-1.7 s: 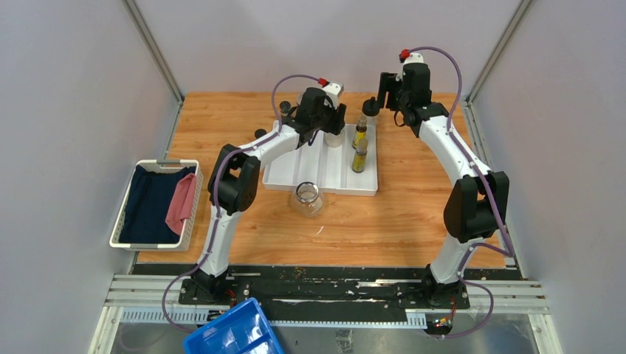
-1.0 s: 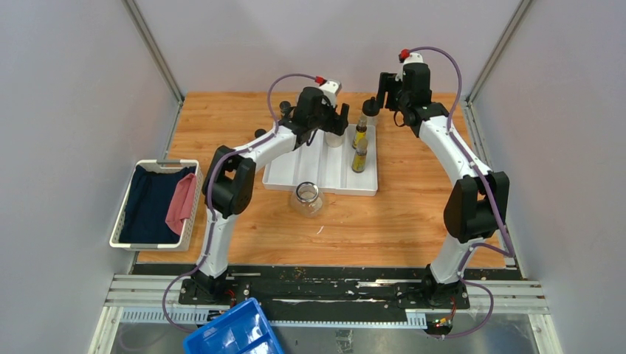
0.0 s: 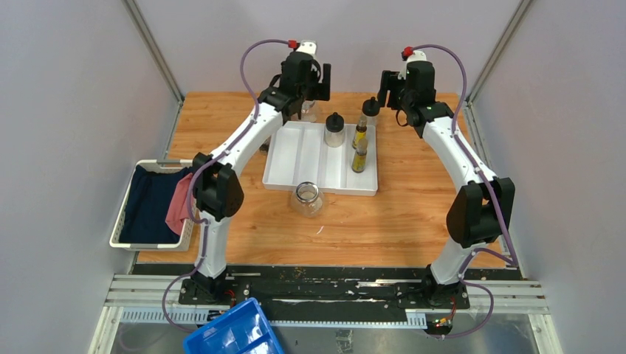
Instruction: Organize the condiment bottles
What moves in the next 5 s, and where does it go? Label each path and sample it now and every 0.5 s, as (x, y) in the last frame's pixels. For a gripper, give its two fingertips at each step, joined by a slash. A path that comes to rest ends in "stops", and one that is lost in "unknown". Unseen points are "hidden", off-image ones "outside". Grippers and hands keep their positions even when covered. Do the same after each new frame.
robot's left gripper: (299, 86)/(326, 88) (277, 103)/(300, 99) (278, 104)/(300, 99) (272, 113)/(293, 107) (272, 113)/(292, 108) (274, 113)/(293, 109) (277, 108)/(293, 104) (280, 110)/(291, 107) (282, 109)/(290, 107) stops

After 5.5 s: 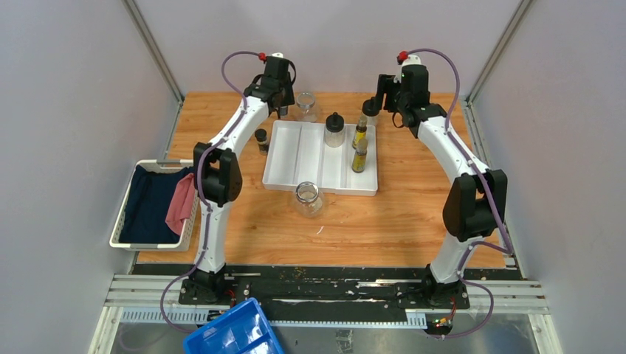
small dark spice shaker: (283, 105) (285, 113) (286, 121) (288, 128) stops
robot's left gripper: (280, 101)/(290, 99) (280, 109)/(290, 107) (282, 122)/(292, 120) (284, 122)/(293, 120) (284, 126)/(293, 124) (282, 126)/(291, 124) (278, 128)/(295, 124) (276, 127)/(297, 123) (272, 94)/(296, 91) (285, 95)/(310, 97) (293, 91)/(317, 93)

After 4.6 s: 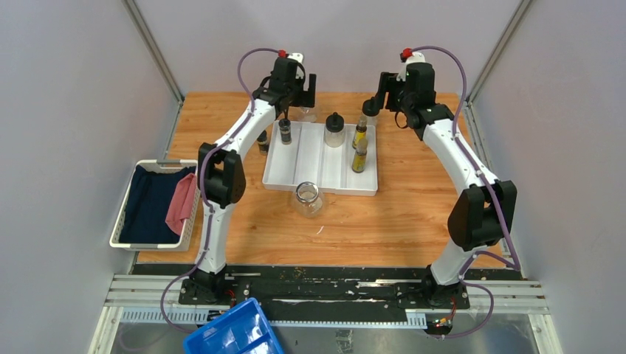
robot's left gripper: (287, 97)/(312, 99) (293, 90)/(318, 92) (295, 98)/(320, 98) (295, 101)/(318, 100) (295, 102)/(319, 100) (296, 102)/(319, 100) (296, 103)/(319, 101) (296, 104)/(317, 102) (296, 102)/(319, 99) stops

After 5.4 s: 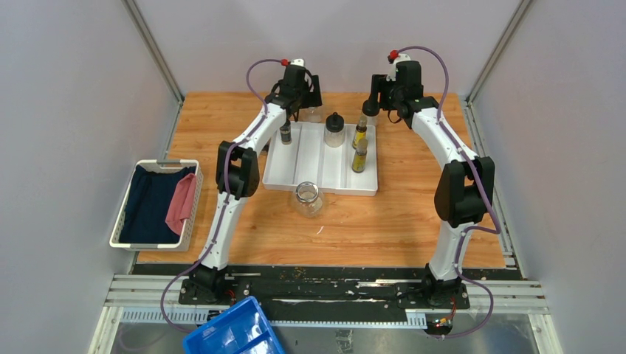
robot's left gripper: (297, 102)/(319, 99) (300, 98)/(323, 96) (301, 98)/(324, 95) (299, 115)/(322, 115) (291, 89)/(316, 89) (296, 95)/(320, 96) (300, 89)/(324, 91) (306, 94)/(330, 97) (305, 95)/(329, 99) (305, 83)/(330, 87) (305, 83)/(331, 87)
robot's right gripper: (369, 100)/(388, 99) (369, 100)/(388, 99) (370, 100)/(389, 99) (368, 97)/(386, 97) (354, 93)/(374, 91) (354, 90)/(373, 88) (353, 92)/(373, 89) (353, 90)/(372, 88) (340, 93)/(362, 92) (336, 89)/(359, 86) (340, 86)/(363, 83)

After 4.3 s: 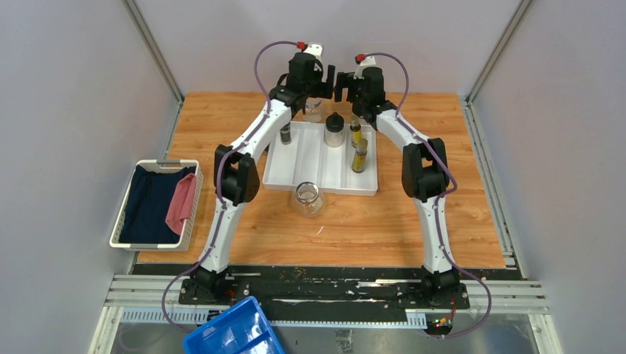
robot's left gripper: (305, 83)/(330, 87) (305, 83)/(330, 87) (306, 89)/(331, 93) (308, 95)/(332, 99) (303, 96)/(328, 97) (302, 92)/(326, 92) (300, 100)/(324, 101) (305, 101)/(321, 101) stops
robot's right gripper: (335, 89)/(358, 86) (338, 89)/(361, 85) (343, 82)/(366, 78) (349, 78)/(373, 76) (352, 80)/(377, 77) (355, 80)/(379, 78) (356, 82)/(380, 80) (358, 81)/(382, 79) stops

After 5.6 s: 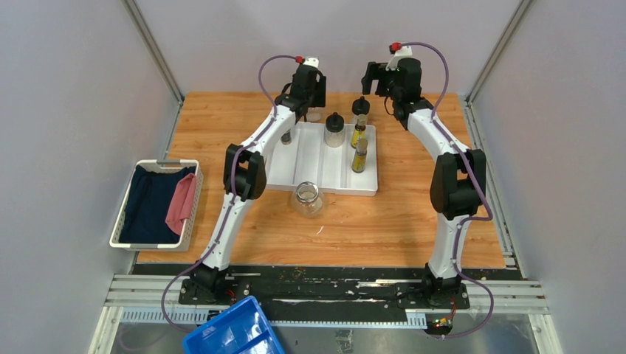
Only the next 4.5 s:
clear glass jar: (314, 107) (313, 104) (311, 103) (309, 103) (308, 104) (309, 109) (310, 115) (310, 119) (308, 124) (305, 128)
robot's left gripper: (306, 97)/(322, 97) (306, 91)/(322, 92) (304, 88)/(320, 89) (301, 90)/(318, 91) (301, 88)/(318, 90) (303, 94)/(320, 97) (304, 101)/(320, 105) (306, 104)/(322, 108) (308, 109)/(323, 113) (302, 111)/(319, 115)
robot's right gripper: (363, 80)/(387, 78) (365, 77)/(389, 76) (366, 77)/(391, 76) (368, 77)/(393, 76) (370, 78)/(396, 76) (370, 81)/(396, 79) stops

